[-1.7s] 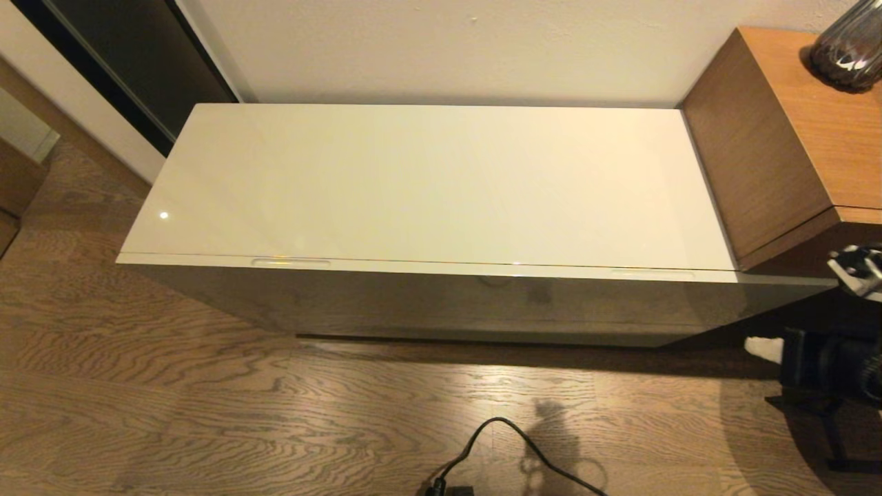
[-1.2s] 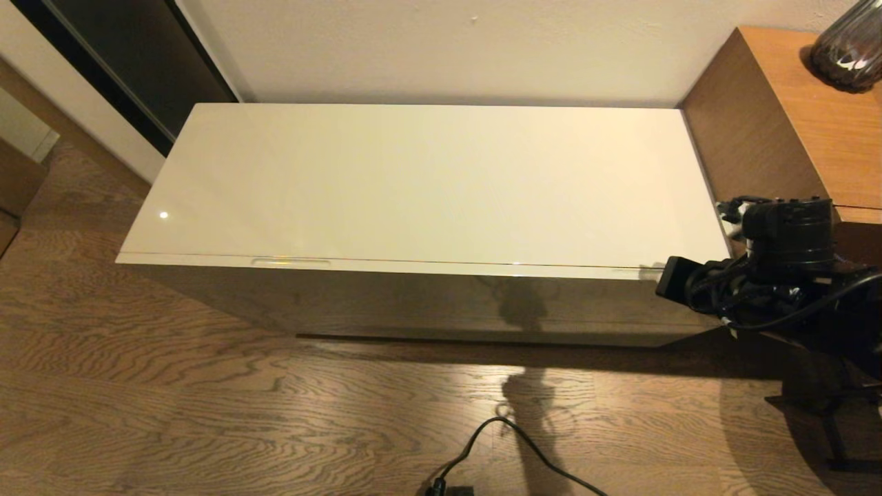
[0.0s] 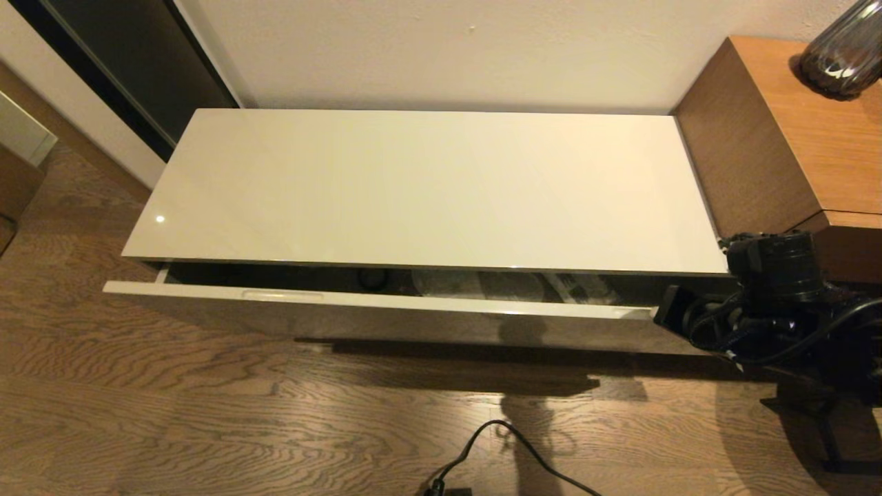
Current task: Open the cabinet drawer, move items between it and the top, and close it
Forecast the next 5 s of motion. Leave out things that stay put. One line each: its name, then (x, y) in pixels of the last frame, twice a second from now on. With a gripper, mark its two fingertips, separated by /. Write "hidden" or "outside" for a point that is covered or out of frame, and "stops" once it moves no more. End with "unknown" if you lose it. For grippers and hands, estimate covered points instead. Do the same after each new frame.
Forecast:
glossy cream cabinet drawer: (466, 303) (464, 332) (462, 361) (460, 378) stops
white and blue wipes pack: (568, 273) (575, 313) (582, 353) (586, 374) stops
robot's right gripper: (646, 337)/(647, 338) (667, 385)/(668, 386) (705, 385)/(707, 386) (671, 336)/(673, 337) (655, 344)/(657, 345) (654, 363)/(656, 362) (655, 371)/(657, 370) (619, 371)/(620, 370) (618, 358)/(619, 357) (662, 395)/(663, 394) (601, 350)/(605, 347)

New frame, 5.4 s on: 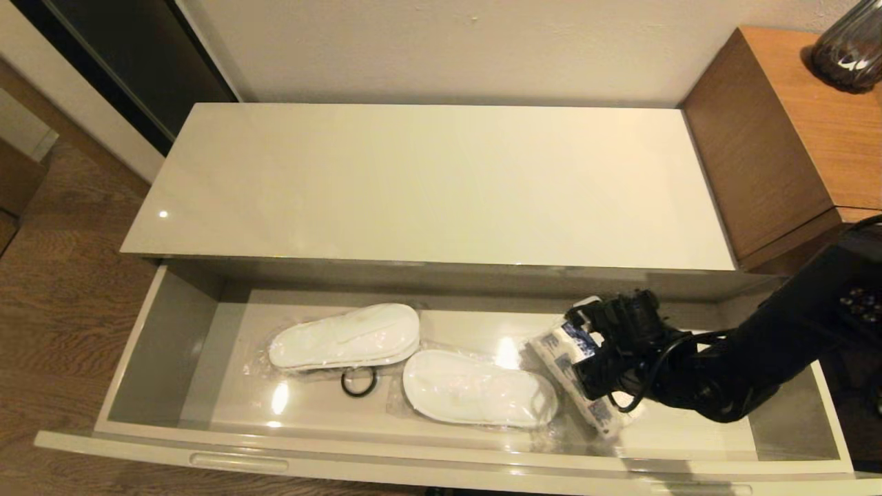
white and blue wipes pack: (586, 376) (585, 376) (584, 374) (586, 373) (596, 385) (615, 383) (650, 362) (685, 342) (690, 286) (655, 186) (655, 189)
robot's right gripper: (579, 361)/(608, 347) (565, 377)/(606, 358) (560, 381)/(598, 363) (574, 387)/(597, 375) (589, 391)/(606, 382) (595, 381)/(609, 374) (613, 368)/(627, 361) (656, 356)/(672, 348) (686, 231)/(707, 225) (656, 171)/(693, 163) (668, 173)/(731, 160)

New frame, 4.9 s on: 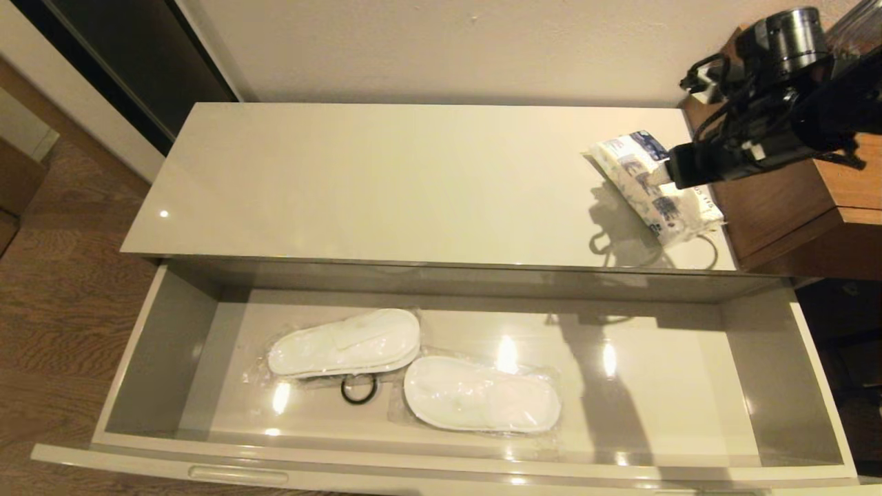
glossy cream cabinet drawer: (459, 384) (459, 384) (459, 384) (459, 384) (459, 384) (460, 367) (463, 329) (470, 297) stops
robot's right gripper: (660, 174)/(719, 162) (758, 246)/(801, 245) (783, 434)/(786, 434) outside outside outside (658, 391)/(659, 392) (714, 351)/(716, 353) outside outside outside

